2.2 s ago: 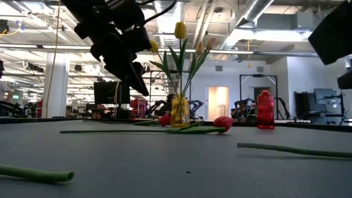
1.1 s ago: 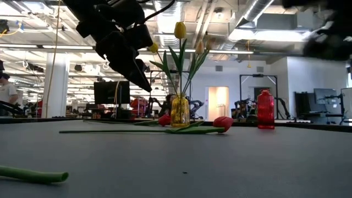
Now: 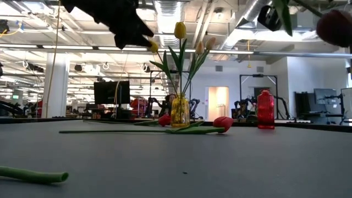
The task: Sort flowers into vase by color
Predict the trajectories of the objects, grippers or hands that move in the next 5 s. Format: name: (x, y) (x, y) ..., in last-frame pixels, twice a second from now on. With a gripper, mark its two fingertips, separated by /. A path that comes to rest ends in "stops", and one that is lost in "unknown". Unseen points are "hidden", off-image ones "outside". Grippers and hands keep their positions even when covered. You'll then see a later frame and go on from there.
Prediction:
dark red tulip: (313, 15) hidden (252, 4) hidden (243, 18) (245, 28) (245, 13) (246, 10) (246, 9) stops
robot's left gripper: (152, 45)/(153, 36) (157, 36)/(160, 26) (157, 35)/(161, 25) (157, 36)/(161, 26) (155, 38)/(161, 29) (159, 26)/(165, 16) outside outside/(240, 3) outside/(249, 3) outside/(249, 1) outside
robot's right gripper: outside outside outside (239, 1)/(239, 1) (246, 30)/(246, 31) (246, 43)/(246, 43) (243, 24)/(242, 24) (244, 19)/(244, 19) (244, 20)/(243, 21) (243, 20)/(243, 21) (246, 15)/(243, 22)

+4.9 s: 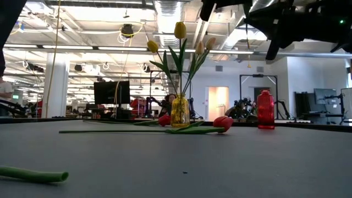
dark red tulip: (246, 8) (233, 10) (224, 13) (225, 13) (225, 12) (230, 14) (243, 25) (253, 34) (252, 40) (252, 48) (253, 57)
robot's right gripper: (245, 16)/(243, 21) (252, 1)/(244, 22) outside (229, 2)/(224, 14) (221, 8)/(219, 15) (222, 10)/(222, 10) (242, 36)/(242, 36) (251, 46)/(251, 46) (251, 49)/(251, 50) (251, 59)/(252, 59) (251, 61)/(254, 62)

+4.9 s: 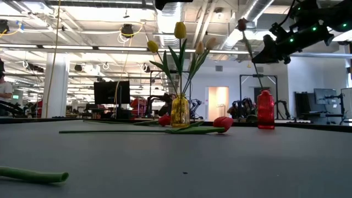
dark red tulip: (252, 55) (260, 65) (258, 68) (255, 70) stops
red tulip: (139, 122) (139, 122) (139, 122) (139, 122) (139, 122) (139, 122) (139, 122) (139, 119) (141, 110) (142, 97) (140, 54)
yellow tulip: (167, 73) (167, 73) (167, 73) (167, 73) (167, 73) (175, 74) (175, 75) stops
robot's left gripper: outside (189, 1)/outside (170, 18)/(171, 10) (144, 62)/(143, 58) (129, 91)/(128, 92) (121, 114)/(118, 116) (119, 122)/(118, 124) (115, 127)/(114, 128) (115, 127)/(115, 127) (123, 102)/(123, 102) (134, 63)/(134, 63)
robot's right gripper: (251, 60)/(253, 62) (255, 59)/(260, 64) (270, 48)/(274, 54) (274, 30)/(275, 43) (267, 25)/(268, 40) (258, 33)/(260, 47) (258, 30)/(259, 45) (253, 24)/(255, 40) (256, 11)/(255, 31) (254, 9)/(253, 29) outside/(238, 17)

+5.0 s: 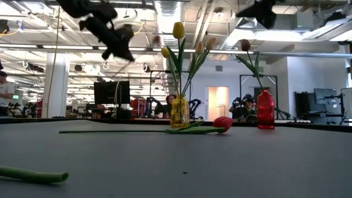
red tulip: (140, 54) (144, 12) hidden hidden hidden hidden hidden hidden (177, 5) hidden hidden
robot's left gripper: (134, 63)/(134, 63) (144, 17)/(144, 17) outside outside outside outside outside outside outside outside outside
robot's right gripper: outside/(238, 17) outside outside outside outside outside outside outside outside outside outside

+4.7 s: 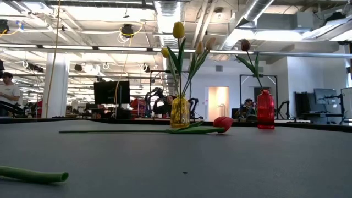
red tulip: hidden (249, 8) (259, 17) (262, 26) (263, 34) (263, 43) (265, 46) (266, 46) (262, 46) (263, 46) (257, 47)
robot's left gripper: outside outside outside outside outside outside outside outside (161, 4)/outside (152, 15)/(152, 8) (150, 17)/(149, 9)
robot's right gripper: outside outside (261, 22)/(261, 22) (262, 34)/(262, 34) (263, 36)/(263, 36) (262, 47)/(263, 48) (262, 52)/(265, 52) (265, 53)/(273, 57) (265, 54)/(273, 59) (265, 55)/(273, 60) (251, 42)/(258, 53)

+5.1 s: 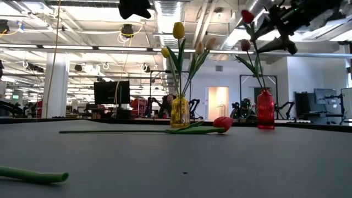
red tulip: (256, 47) (255, 63) (257, 68) stops
red tulip: (171, 129) (171, 129) (171, 129) (171, 129) (171, 129) (171, 129) (166, 130) (192, 102) (193, 35) (175, 10) (155, 9)
robot's left gripper: (150, 17)/(149, 8) (149, 15)/(149, 6) (144, 22)/(143, 14) (138, 71)/(137, 66) (141, 87)/(138, 83) (145, 118)/(144, 118) (138, 141)/(137, 143) (165, 113)/(165, 113) (175, 38)/(175, 38) outside outside
robot's right gripper: (250, 41)/(257, 52) (259, 49)/(269, 58) (265, 53)/(276, 63) (265, 37)/(273, 50) (261, 22)/(266, 38) (265, 21)/(267, 37) (273, 19)/(273, 36) (278, 11)/(277, 31) outside/(274, 13) (260, 1)/(263, 23) outside/(222, 2)

